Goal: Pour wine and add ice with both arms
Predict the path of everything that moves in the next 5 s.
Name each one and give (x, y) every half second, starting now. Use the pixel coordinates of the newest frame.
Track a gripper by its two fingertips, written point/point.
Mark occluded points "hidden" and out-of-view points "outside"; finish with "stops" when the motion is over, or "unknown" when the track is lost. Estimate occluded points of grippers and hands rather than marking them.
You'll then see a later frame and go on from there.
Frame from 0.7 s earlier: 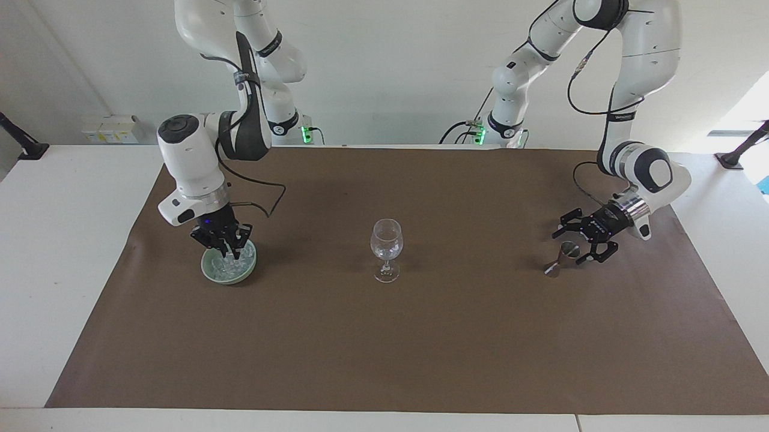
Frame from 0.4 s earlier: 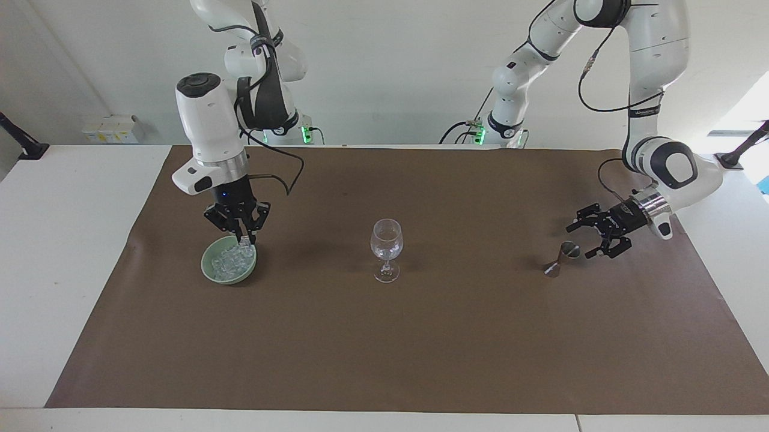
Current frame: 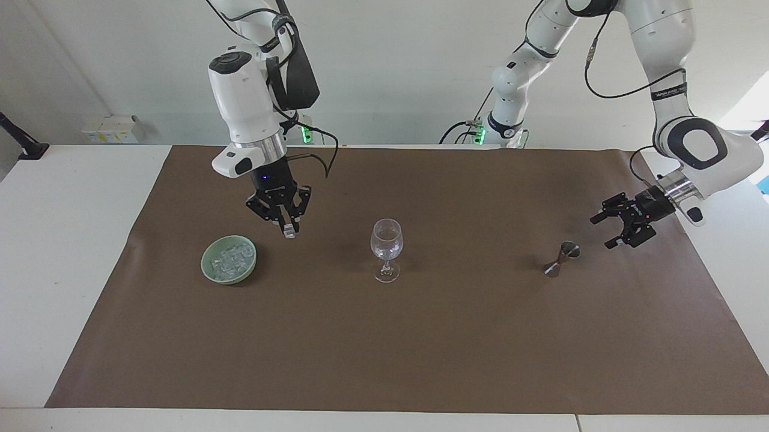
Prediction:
clear ice cube: (290, 232) (355, 217) (380, 214) (384, 214) (385, 216) (386, 222) (386, 248) stops
robot's left gripper: (607, 246)/(593, 224) (622, 229)/(615, 209) (634, 217)/(637, 201) (643, 203)/(654, 190) (645, 189)/(666, 179) (630, 172)/(664, 165) (605, 155)/(644, 153) (606, 154)/(644, 152) (597, 152)/(636, 150) (601, 143)/(641, 141) (595, 142)/(634, 141)
robot's right gripper: (286, 231)/(296, 230) (354, 217)/(363, 215) (379, 215)/(387, 213) (382, 216)/(391, 214) (383, 218)/(391, 216) (383, 219)/(392, 217) (382, 219)/(393, 217) (370, 217)/(392, 212) (298, 191)/(335, 188) (231, 172)/(274, 173) (213, 174)/(257, 173)

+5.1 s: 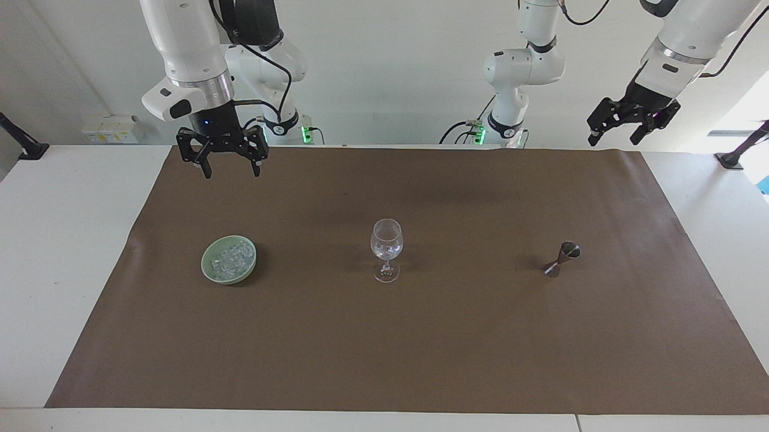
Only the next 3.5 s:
robot's right gripper: (211, 174)/(256, 173) (212, 175)/(257, 173) (208, 172)/(253, 171) (197, 165)/(242, 165) (197, 170)/(241, 170) stops

